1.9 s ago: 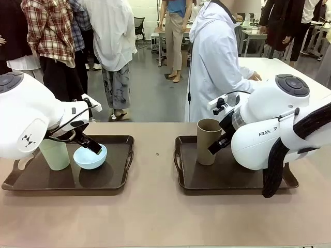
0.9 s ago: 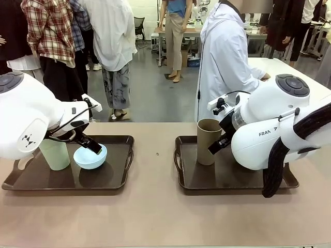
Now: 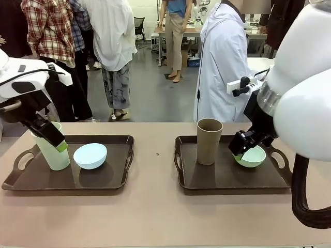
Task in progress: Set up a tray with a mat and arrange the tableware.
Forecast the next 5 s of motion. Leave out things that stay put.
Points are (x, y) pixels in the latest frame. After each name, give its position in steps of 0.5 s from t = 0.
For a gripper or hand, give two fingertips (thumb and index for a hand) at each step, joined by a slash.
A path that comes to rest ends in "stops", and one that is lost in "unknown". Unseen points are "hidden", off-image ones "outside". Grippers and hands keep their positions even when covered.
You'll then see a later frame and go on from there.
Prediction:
beige cloth mat: hidden hidden (276, 78) (266, 82) (250, 87) (230, 92) (217, 99) (223, 107) (226, 111) (228, 113) (225, 112)
hand on the left: outside outside (280, 75)/(285, 81) (265, 79)/(270, 86) (244, 84)/(248, 90) (217, 87)/(219, 92) (200, 91)/(199, 97) (204, 100)/(202, 105) (206, 104)/(204, 109) (208, 106)/(206, 111) (206, 104)/(203, 109)
hand on the right: outside outside (267, 69)/(275, 71) (260, 73)/(268, 75) (250, 77)/(256, 79) (236, 82)/(241, 83) (229, 89)/(234, 89) (238, 98)/(243, 100) (242, 103)/(248, 105) (245, 104)/(250, 107) (242, 103)/(248, 105)
robot's left gripper: (64, 147)/(45, 133) (55, 135)/(37, 132) (8, 123)/outside outside stops
robot's right gripper: (264, 145)/(237, 156) (279, 139)/(255, 138) (307, 152)/(289, 140) (323, 153)/(311, 137) stops

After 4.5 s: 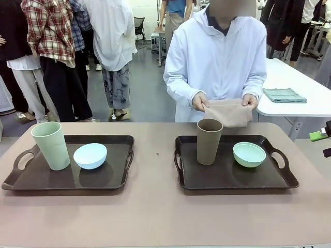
beige cloth mat: (228, 113) (225, 112) (220, 108) (219, 104) (222, 102) (222, 103) (221, 103) (217, 104) (212, 104) (213, 104) (213, 101)
hand on the left: (208, 106)/(206, 111) (206, 104)/(203, 109) (200, 102)/(198, 107) (198, 105)/(196, 110) (210, 92)/(210, 99) (214, 79)/(218, 89) (212, 78)/(216, 89) (209, 82)/(211, 90) (207, 82)/(208, 87) (200, 82)/(203, 87) (189, 80)/(193, 85)
hand on the right: (245, 104)/(250, 107) (242, 103)/(248, 105) (237, 98)/(243, 100) (231, 89)/(237, 91) (224, 82)/(230, 83) (222, 83)/(228, 84) (220, 82)/(225, 85) (214, 82)/(218, 88) (211, 81)/(214, 86) (225, 79)/(228, 83) (240, 78)/(244, 81)
robot's left gripper: outside outside outside (22, 109)/(7, 117) (69, 120)/(51, 117) (118, 132)/(104, 122) (126, 134)/(113, 123) (126, 132)/(112, 121) (156, 132)/(151, 116) (187, 139)/(183, 124) (187, 138)/(183, 124)
robot's right gripper: (324, 154)/(311, 139) (324, 154)/(311, 139) (324, 153)/(310, 138) (307, 141)/(294, 139) (302, 135)/(288, 137) (292, 139)/(273, 137) (288, 141)/(269, 139) (283, 143)/(265, 141) (276, 147)/(255, 146) (274, 151)/(253, 150) (275, 153)/(254, 152)

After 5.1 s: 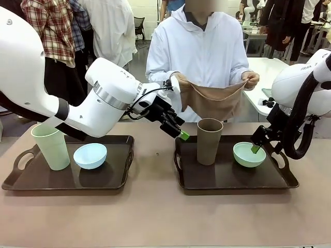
brown cup: (209, 142) (209, 142) (209, 142) (209, 142) (209, 142) (212, 143) (213, 144) (214, 144) (214, 144) (213, 136) (212, 117)
light green bowl: (249, 154) (249, 154) (249, 154) (249, 154) (249, 154) (249, 154) (249, 154) (249, 154) (249, 154) (250, 151) (261, 133)
beige cloth mat: (213, 100) (212, 95) (207, 93) (201, 94) (201, 96) (204, 100) (206, 101) (207, 101) (208, 102) (206, 104) (209, 92)
hand on the left: (187, 80)/(190, 84) (182, 77)/(184, 80) (187, 62)/(190, 66) (200, 54)/(201, 59) (211, 57)/(209, 61) (213, 63)/(212, 68) (210, 68)/(210, 72) (205, 71)/(205, 75) (198, 74)/(198, 77) (179, 73)/(180, 76) (169, 59)/(170, 63)
hand on the right: (243, 78)/(247, 81) (250, 73)/(251, 78) (243, 87)/(243, 92) (229, 85)/(229, 91) (214, 66)/(214, 71) (216, 66)/(216, 71) (219, 69)/(220, 73) (219, 70)/(221, 74) (223, 71)/(226, 75) (238, 72)/(243, 74) (255, 55)/(255, 60)
robot's left gripper: (187, 138)/(183, 124) (188, 138)/(185, 124) (187, 141)/(188, 126) (188, 150)/(188, 135) (195, 154)/(195, 141) (206, 156)/(206, 142) (214, 158)/(215, 143) (221, 152)/(221, 150) (218, 153)/(218, 145) (217, 152)/(216, 140) (217, 125)/(214, 112)
robot's right gripper: (275, 153)/(253, 152) (273, 155)/(252, 155) (271, 158)/(251, 157) (270, 151)/(250, 151) (267, 150)/(247, 149) (268, 152)/(247, 151) (269, 153)/(248, 151) (260, 156)/(254, 156) (261, 156)/(257, 156) (260, 156)/(259, 156) (274, 134)/(273, 134)

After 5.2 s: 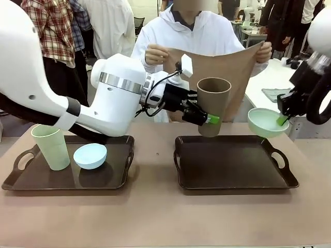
brown cup: (213, 106) (214, 105) (215, 104) (215, 104) (215, 104) (215, 104) (215, 104) (213, 109) (209, 116) (204, 128) (206, 140)
light green bowl: (268, 122) (271, 118) (273, 116) (273, 116) (273, 116) (273, 116) (273, 116) (269, 121) (264, 129) (255, 142) (250, 148)
beige cloth mat: (211, 84) (221, 103) (232, 125) (239, 148) (240, 165) (239, 170) stops
hand on the left: (167, 50)/(169, 55) outside (186, 132)/(189, 141) (187, 150)/(191, 160) (181, 159)/(181, 170) (178, 141)/(174, 149) (174, 130)/(172, 135) outside outside outside outside
hand on the right: (262, 44)/(258, 51) (275, 68)/(277, 71) (293, 110)/(293, 115) (310, 153)/(310, 159) (302, 162)/(303, 172) (275, 142)/(279, 150) (262, 129)/(267, 134) (250, 126)/(255, 130) (231, 122)/(234, 125) (228, 121)/(231, 124) (232, 122)/(234, 126)
robot's left gripper: (218, 120)/(214, 106) (219, 117)/(214, 102) (219, 118)/(215, 102) (219, 118)/(215, 102) (219, 118)/(215, 102) (219, 118)/(215, 102) (219, 118)/(215, 102) (219, 118)/(215, 102) (216, 125)/(212, 110) (209, 141)/(206, 127) (211, 154)/(209, 139)
robot's right gripper: (281, 124)/(279, 124) (286, 118)/(285, 118) (286, 118)/(285, 118) (286, 118)/(285, 118) (286, 118)/(285, 118) (286, 118)/(285, 118) (286, 118)/(285, 118) (286, 118)/(285, 118) (281, 125)/(280, 125) (266, 143)/(265, 143) (262, 151)/(261, 151)

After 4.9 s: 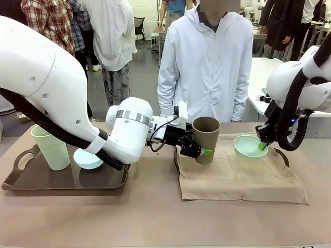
light green bowl: (250, 148) (250, 150) (249, 155) stops
teal cloth mat: (284, 96) (284, 96) hidden hidden hidden (284, 96) (284, 96) hidden (285, 94) (273, 83) (255, 81)
hand on the left: outside outside outside outside outside (255, 98)/(252, 103) (284, 96)/(285, 101) (298, 97)/(299, 102) (296, 95)/(295, 101) (287, 86)/(287, 91) (265, 83)/(265, 88)
hand on the right: (233, 122)/(235, 126) (230, 121)/(232, 126) (220, 118)/(222, 123) (215, 113)/(215, 118) (219, 103)/(217, 109) (239, 83)/(240, 87) (263, 77)/(264, 83) (276, 78)/(275, 86) (279, 83)/(280, 87) (268, 74)/(274, 77) (253, 72)/(260, 75)
robot's left gripper: (210, 152)/(208, 137) (212, 153)/(209, 138) (211, 154)/(208, 139) (211, 156)/(209, 141) (211, 156)/(208, 141) (199, 160)/(196, 145) (177, 155)/(172, 139) (148, 149)/(140, 133) (137, 120)/(119, 109) (132, 119)/(113, 108) (133, 119)/(113, 108)
robot's right gripper: (262, 149)/(261, 149) (262, 151)/(261, 151) (261, 155)/(260, 155) (259, 157)/(258, 157) (270, 155)/(250, 155) (280, 152)/(264, 153) (293, 150)/(274, 152) (303, 140)/(282, 142) (315, 134)/(292, 135) stops

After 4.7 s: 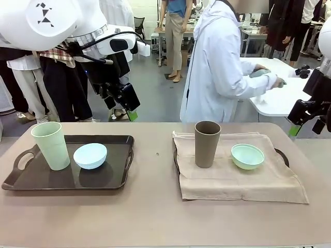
teal cloth mat: (266, 78) (248, 84) (228, 89) (196, 91) (163, 93) (129, 94) (113, 100) (99, 106) (87, 108) (84, 108) (84, 108)
hand on the left: (283, 81)/(282, 86) (254, 84)/(254, 89) (223, 86)/(223, 92) (185, 87)/(184, 92) (149, 86)/(147, 91) (118, 84)/(115, 88) (102, 88)/(99, 92) (86, 94)/(82, 97) (70, 97)/(65, 101) (64, 98)/(58, 102) (64, 99)/(58, 103)
hand on the right: (262, 69)/(270, 71) (247, 74)/(253, 77) (230, 80)/(235, 83) (205, 83)/(210, 87) (176, 86)/(180, 91) (143, 89)/(145, 96) (126, 96)/(128, 104) (114, 102)/(116, 110) (105, 104)/(110, 111) (104, 102)/(109, 108) (104, 102)/(110, 108)
robot's left gripper: (133, 119)/(114, 108) (133, 119)/(113, 108) (130, 119)/(111, 109) (81, 106)/(65, 105) outside outside stops
robot's right gripper: (315, 133)/(292, 134) (315, 133)/(292, 134) (316, 134)/(293, 135) outside/(312, 143) outside outside stops

